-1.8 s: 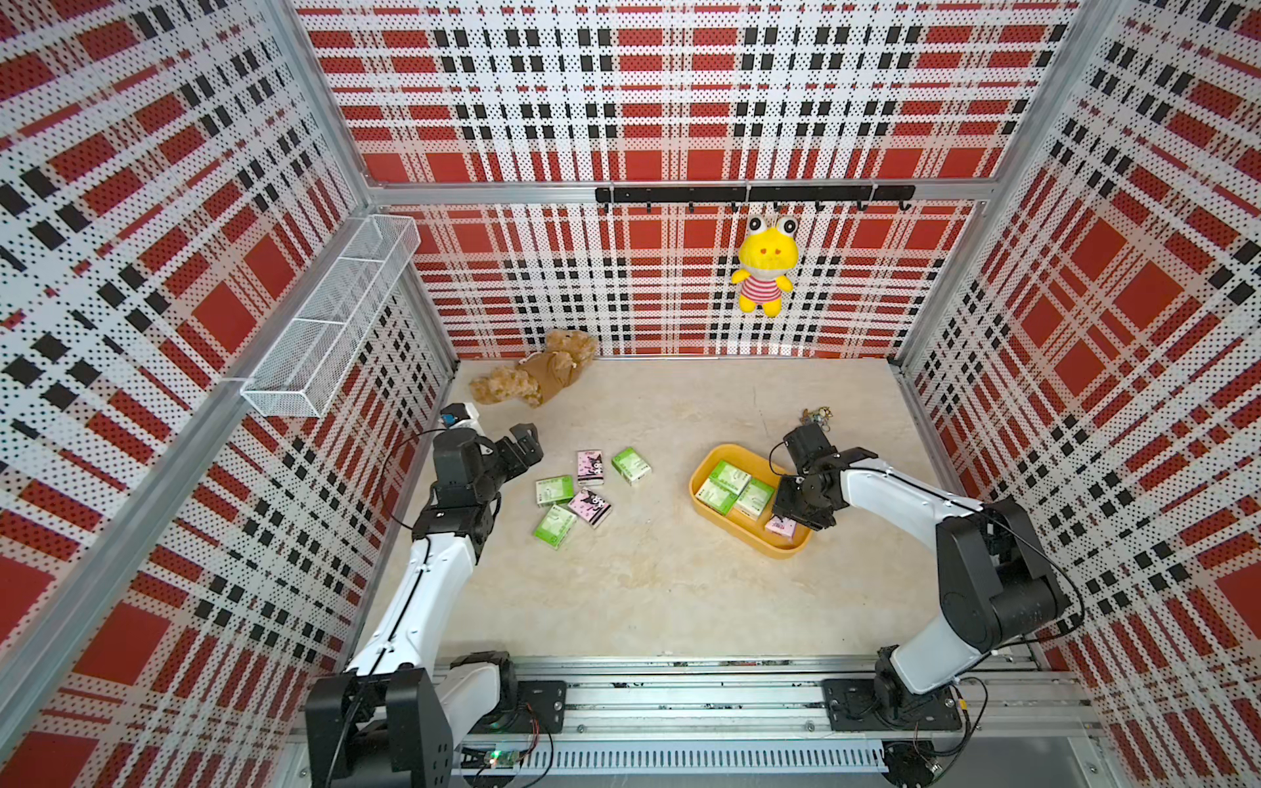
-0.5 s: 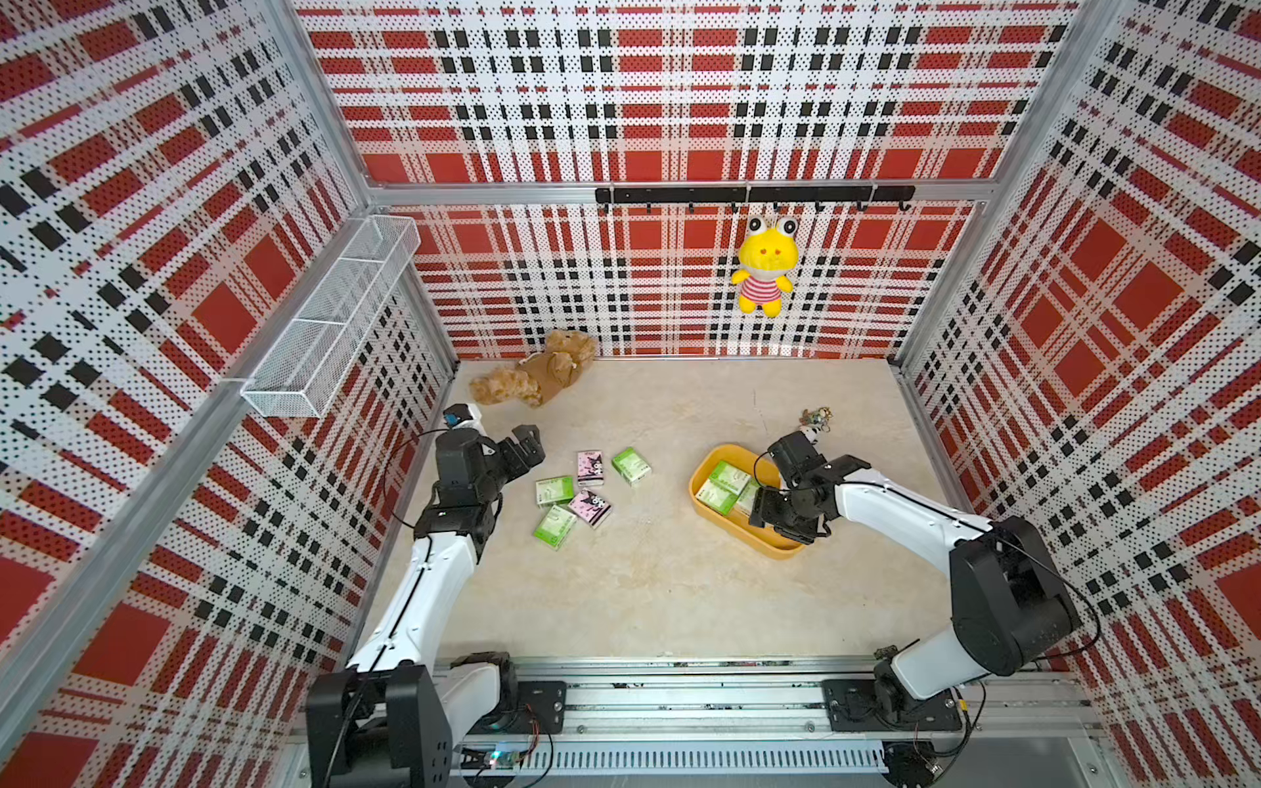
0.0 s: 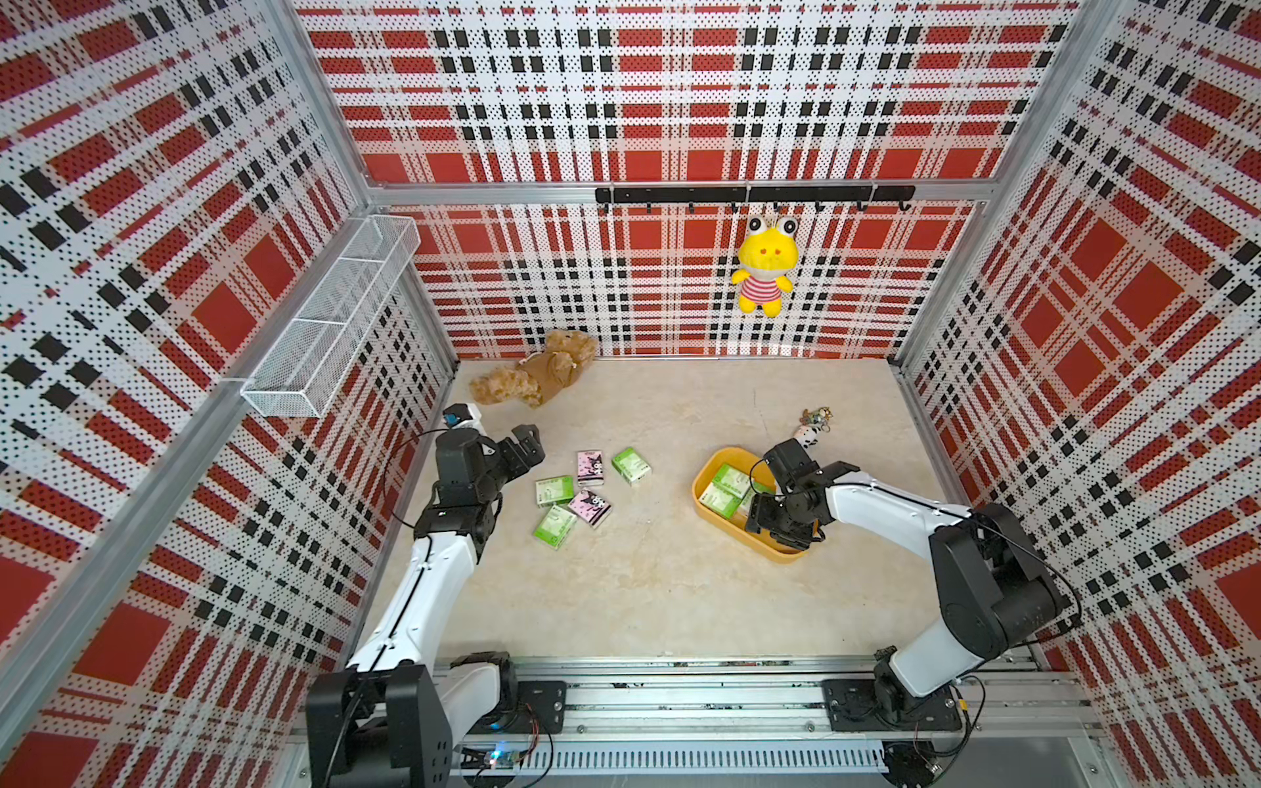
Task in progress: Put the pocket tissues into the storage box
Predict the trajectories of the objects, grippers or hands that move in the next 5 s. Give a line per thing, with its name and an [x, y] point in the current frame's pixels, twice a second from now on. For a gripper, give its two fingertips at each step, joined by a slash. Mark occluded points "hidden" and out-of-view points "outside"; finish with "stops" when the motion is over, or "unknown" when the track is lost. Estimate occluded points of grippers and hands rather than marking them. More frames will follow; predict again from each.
pink tissue pack: [589, 506] [589, 506] [589, 506] [589, 506] [589, 506] hidden hidden hidden hidden [629, 463] [727, 489]
robot's left gripper: [495, 451]/[537, 429] [495, 451]/[537, 429] [494, 450]/[536, 428] [474, 450]/[515, 425] [464, 454]/[504, 427] [465, 454]/[505, 427] [466, 454]/[506, 427] [466, 455]/[506, 428] [466, 454]/[506, 428] [469, 454]/[509, 428] [485, 445]/[527, 421]
robot's right gripper: [747, 528]/[779, 541] [740, 506]/[773, 517] [711, 466]/[745, 470] [614, 480]/[651, 460] [584, 503]/[617, 470] [580, 523]/[610, 489] [583, 528]/[610, 497] [585, 528]/[608, 503] [585, 522]/[602, 504] [634, 477]/[655, 461] [739, 517]/[762, 505]

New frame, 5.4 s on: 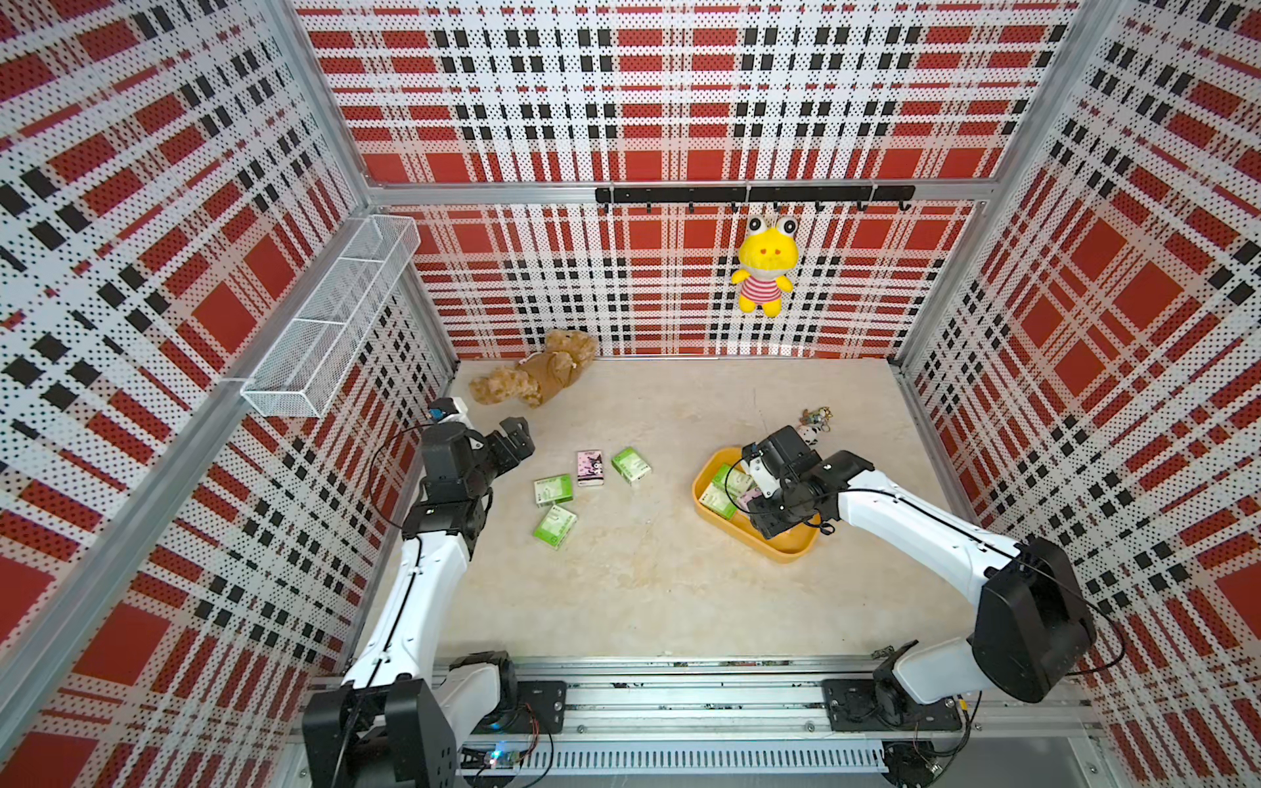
pink tissue pack: [755, 502] [757, 518] [754, 525] [754, 532] stops
robot's right gripper: [755, 523]/[777, 512] [765, 533]/[786, 520] [760, 536]/[781, 521] [753, 545]/[783, 522] [748, 502]/[783, 485] [732, 532]/[763, 523] [726, 540]/[757, 534] [691, 476]/[726, 462] [624, 461]/[661, 443] [619, 465]/[654, 448] [617, 475]/[652, 457]

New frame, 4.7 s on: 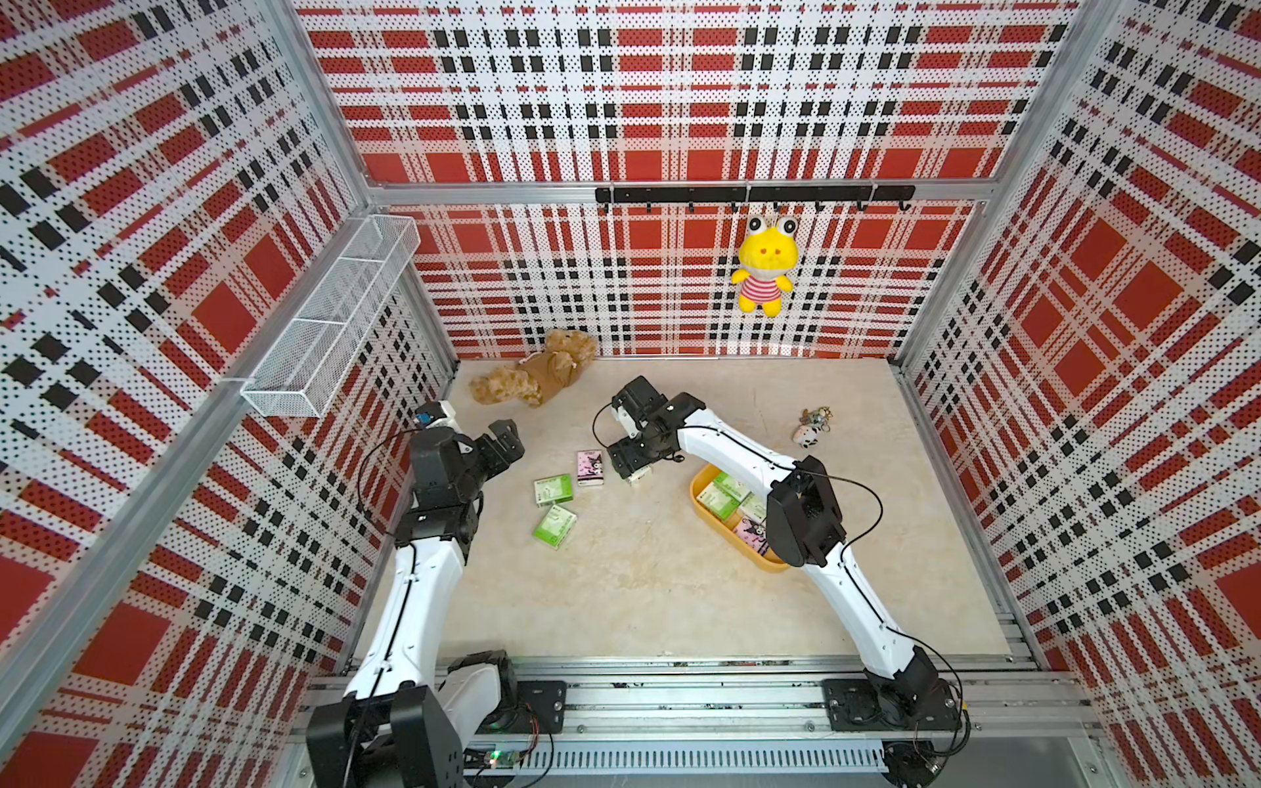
green tissue pack: [630, 465] hidden hidden hidden [629, 454] [640, 431] [681, 452] [730, 473] stops
robot's right gripper: [616, 468]/[651, 451] [617, 477]/[652, 458] [622, 479]/[651, 464] [626, 475]/[646, 465] [626, 464]/[644, 454] [639, 443]/[658, 432] [685, 473]/[704, 461] [736, 497]/[756, 488] [745, 500]/[764, 491] [736, 494]/[753, 484] [732, 494]/[752, 482]

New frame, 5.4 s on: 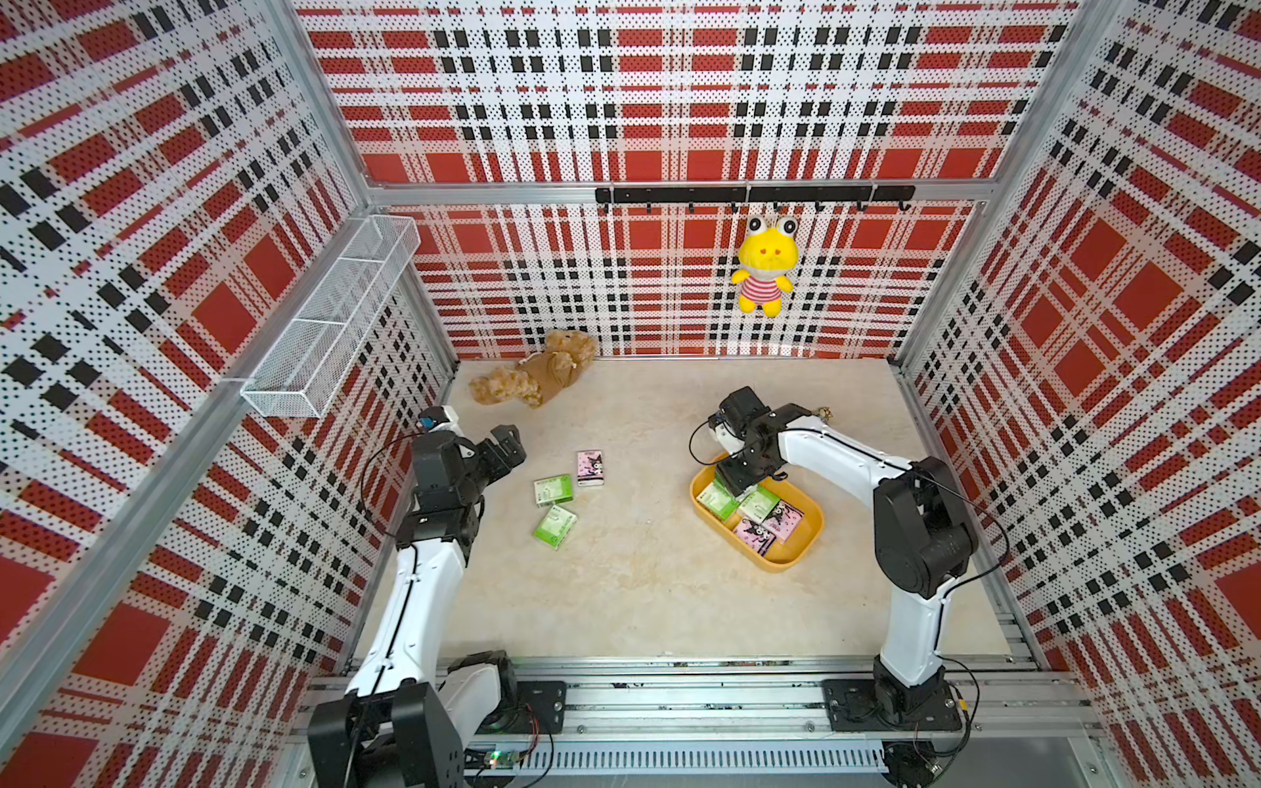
green tissue pack: [556, 524] [556, 524] [556, 524] [556, 524] [556, 524] [556, 524] [555, 525] [554, 526] [595, 512] [614, 505] [617, 504]
robot's left gripper: [474, 454]/[515, 429] [472, 443]/[513, 419] [472, 444]/[513, 418] [450, 453]/[492, 423] [428, 469]/[468, 433] [436, 473]/[476, 439] stops
robot's right gripper: [729, 485]/[753, 471] [730, 471]/[758, 453] [672, 467]/[705, 442] [571, 502]/[614, 476] [544, 503]/[591, 493] [539, 514]/[586, 506] [545, 527]/[582, 520] [552, 525]/[574, 521] [596, 509]/[617, 505] [612, 499]/[655, 485] [595, 498]/[643, 496]

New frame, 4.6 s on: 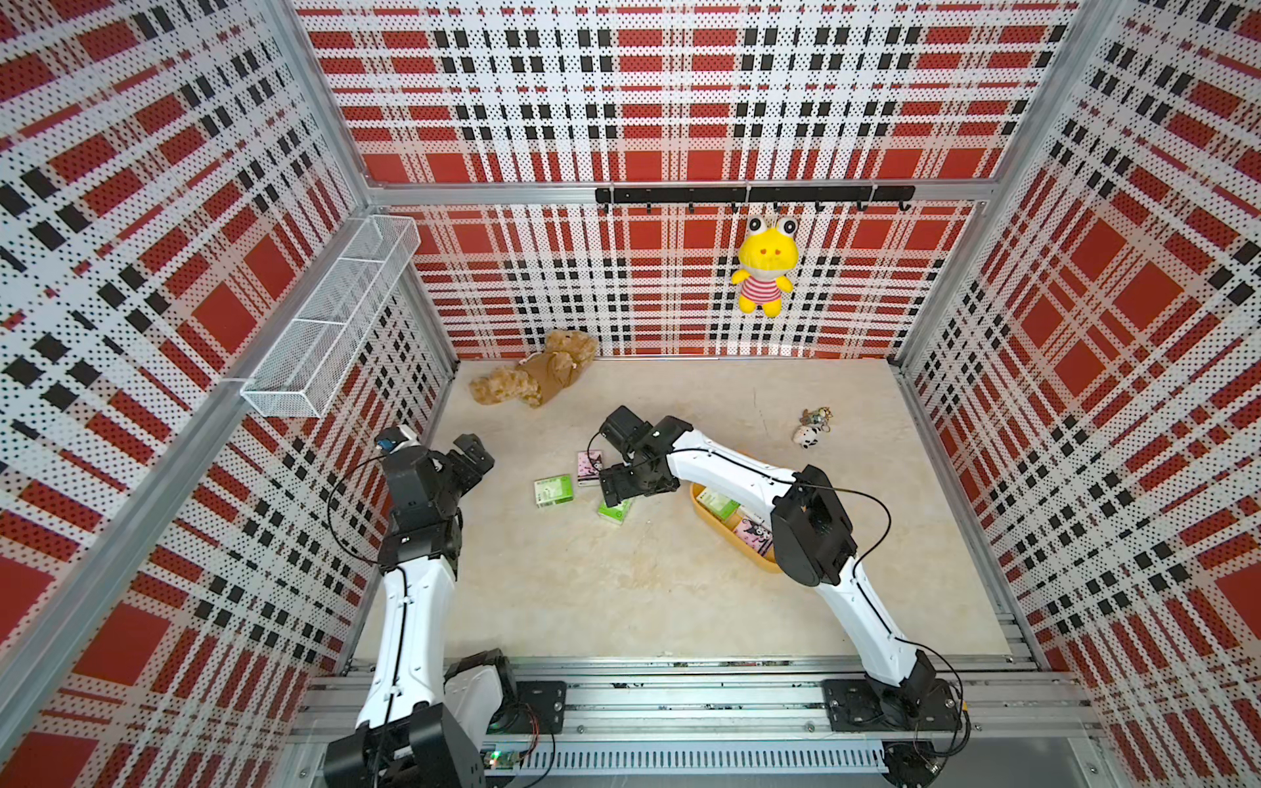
green tissue pack: [617, 504] [617, 504] [617, 504] [617, 506] [617, 506] hidden [698, 459] [723, 476] [721, 483] stops
robot's right gripper: [608, 498]/[653, 487] [597, 494]/[645, 494] [598, 500]/[644, 503] [600, 504]/[634, 506] [603, 505]/[628, 504] [626, 481]/[650, 476] [694, 465]/[717, 456] [716, 484]/[737, 470] [718, 493]/[738, 478] [715, 498]/[734, 482] [710, 505]/[729, 489]

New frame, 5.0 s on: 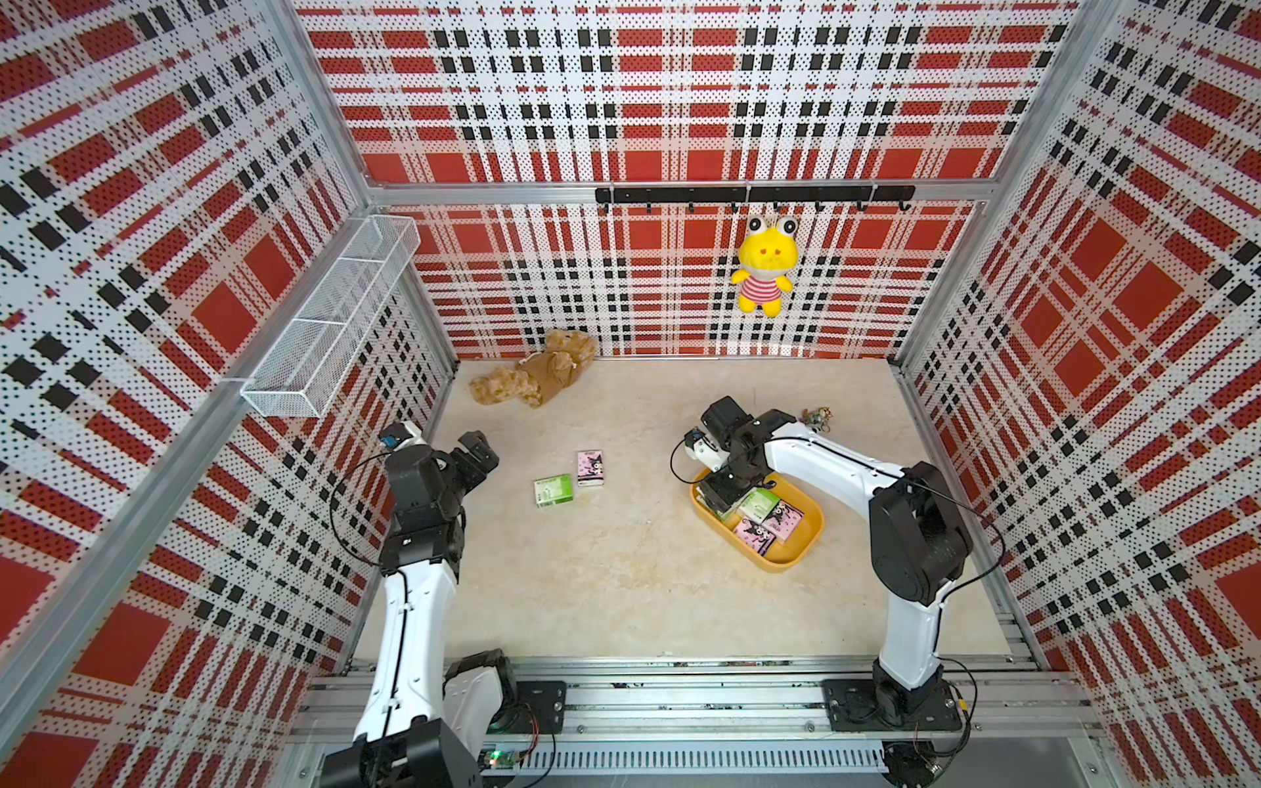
robot's right gripper: [710, 505]/[729, 489] [707, 506]/[729, 488] [703, 485]/[730, 465] [714, 513]/[743, 505] [707, 520]/[736, 514] [706, 525]/[735, 518] [703, 513]/[732, 505] [694, 484]/[727, 471] [603, 463]/[639, 450] [577, 474]/[613, 463] [572, 479]/[614, 468]

